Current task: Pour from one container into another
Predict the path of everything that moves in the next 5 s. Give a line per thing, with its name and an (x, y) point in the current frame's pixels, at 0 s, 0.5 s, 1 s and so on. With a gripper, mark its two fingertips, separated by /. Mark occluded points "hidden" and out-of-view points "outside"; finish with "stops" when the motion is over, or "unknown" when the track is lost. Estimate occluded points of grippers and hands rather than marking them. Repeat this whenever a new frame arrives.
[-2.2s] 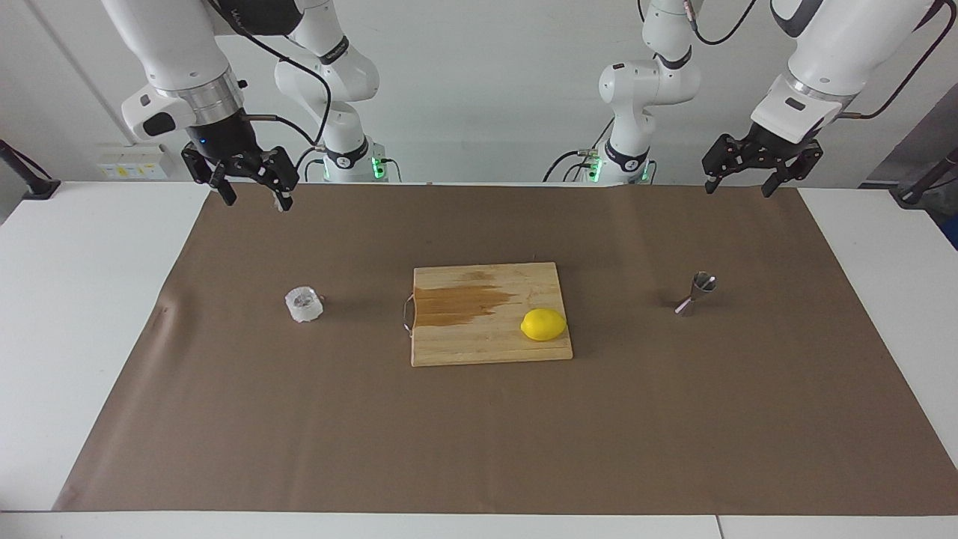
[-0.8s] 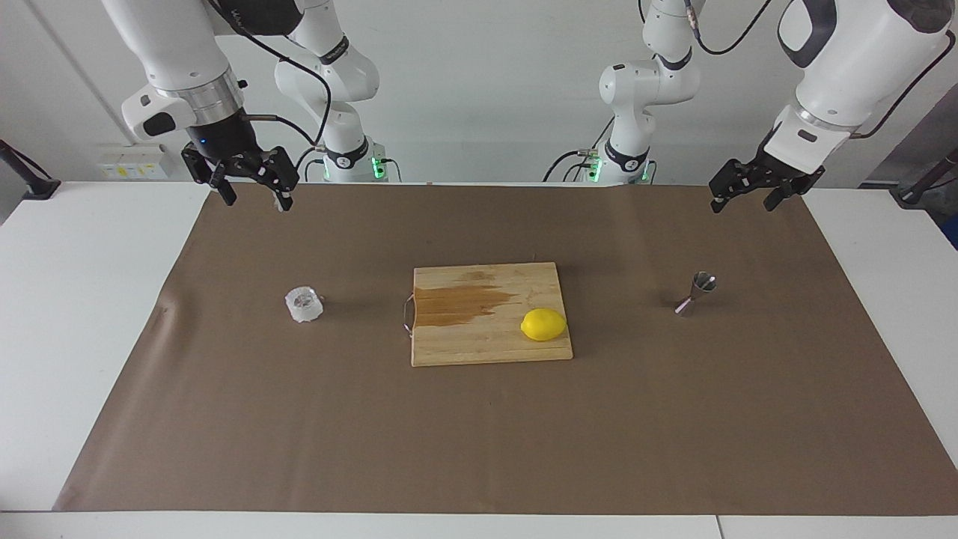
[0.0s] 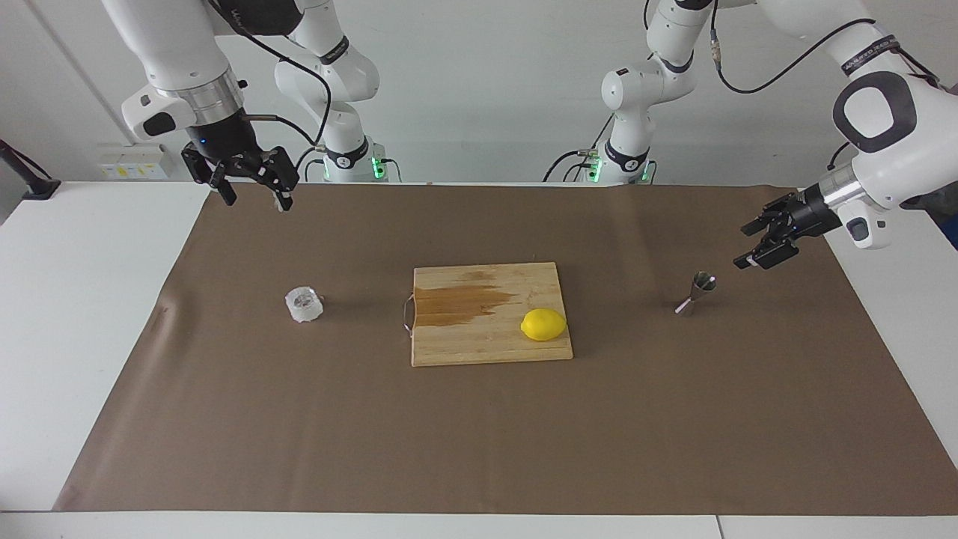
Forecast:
robot's left gripper: (740, 264)/(746, 234) (731, 283)/(709, 248) (742, 287)/(709, 255) (732, 291)/(699, 261) (720, 293)/(688, 264) (713, 294)/(688, 271) (715, 295)/(691, 274) stops

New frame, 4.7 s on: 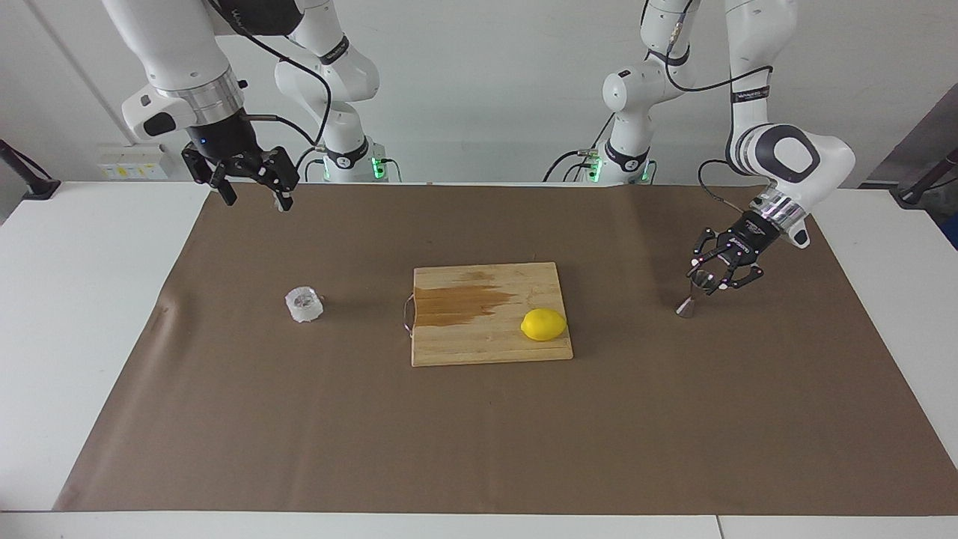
metal jigger: (693, 295) (680, 291) (603, 284) (524, 283) (478, 281) (452, 287) stops
robot's left gripper: (709, 295)/(691, 279) (703, 289)/(686, 272) (613, 282)/(599, 261) (529, 285)/(513, 266) (477, 277)/(460, 261) (454, 288)/(439, 272) (450, 286)/(434, 269) (458, 282)/(430, 254) (497, 288)/(462, 262) (582, 319)/(538, 298) (609, 320)/(567, 303)
robot's right gripper: (234, 202)/(286, 206) (234, 202)/(286, 206) (234, 201)/(286, 206) (234, 201)/(286, 206) (234, 201)/(286, 206) (234, 201)/(286, 206) (233, 201)/(286, 206) (227, 201)/(279, 207) (229, 202)/(284, 204) (229, 217)/(285, 205) (248, 251)/(286, 218)

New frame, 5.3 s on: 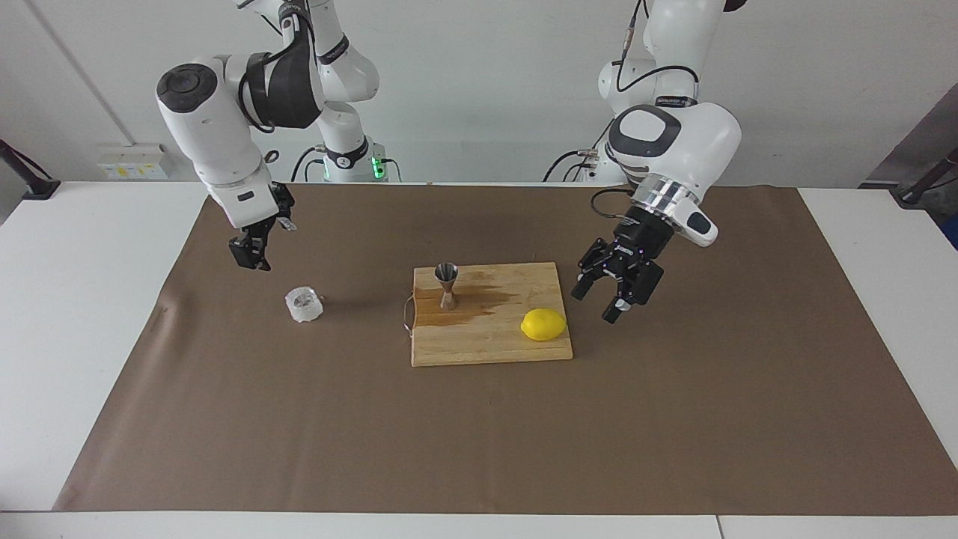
robot's left gripper: (609, 319)/(580, 298) (619, 309)/(619, 288) (657, 304)/(670, 282) (686, 284)/(720, 270) (705, 251)/(748, 243) (702, 243)/(747, 238) (712, 242)/(758, 236) (722, 233)/(767, 226) (725, 212)/(770, 207) (721, 202)/(767, 197) (723, 201)/(768, 196)
robot's right gripper: (266, 268)/(288, 231) (283, 291)/(290, 255) (297, 307)/(299, 273) (295, 315)/(296, 281) (300, 320)/(302, 287) (306, 321)/(309, 290) (306, 318)/(309, 299) (304, 319)/(308, 301) (302, 320)/(306, 303) (300, 319)/(305, 301) (301, 311)/(307, 293)

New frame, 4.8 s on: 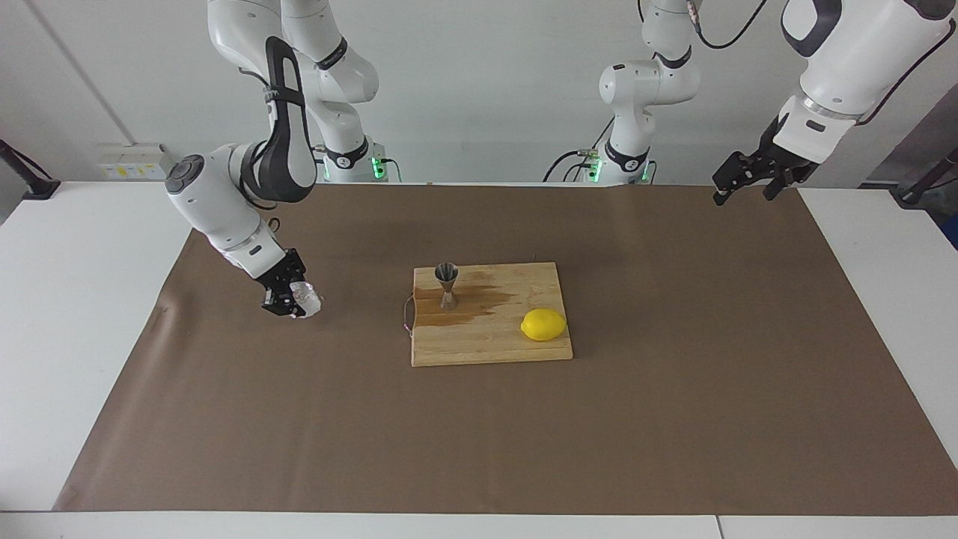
small clear glass: (302, 299) (304, 291) (326, 266) (352, 258) (390, 266) (408, 270) (416, 273) stops
robot's right gripper: (302, 314)/(308, 296) (304, 305)/(310, 286) (326, 281)/(332, 261) (352, 271)/(357, 252) (393, 283)/(395, 264) (411, 286)/(411, 268) (418, 289)/(417, 271) (423, 290)/(419, 274) stops

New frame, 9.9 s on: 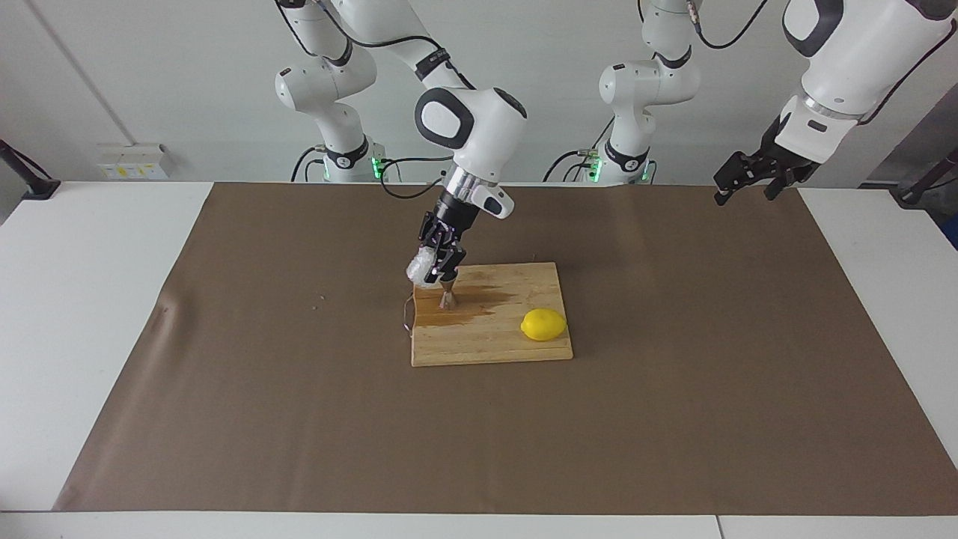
small clear glass: (424, 266) (402, 269) (379, 273) (340, 280) (301, 291) (287, 297) stops
robot's right gripper: (429, 282)/(421, 268) (411, 286)/(406, 271) (380, 289)/(379, 271) (340, 295)/(342, 276) (301, 308)/(303, 288) (289, 312)/(291, 294) (290, 312)/(293, 293) (284, 314)/(290, 281) (248, 283)/(276, 249) (240, 255)/(292, 230) (243, 224)/(304, 221)

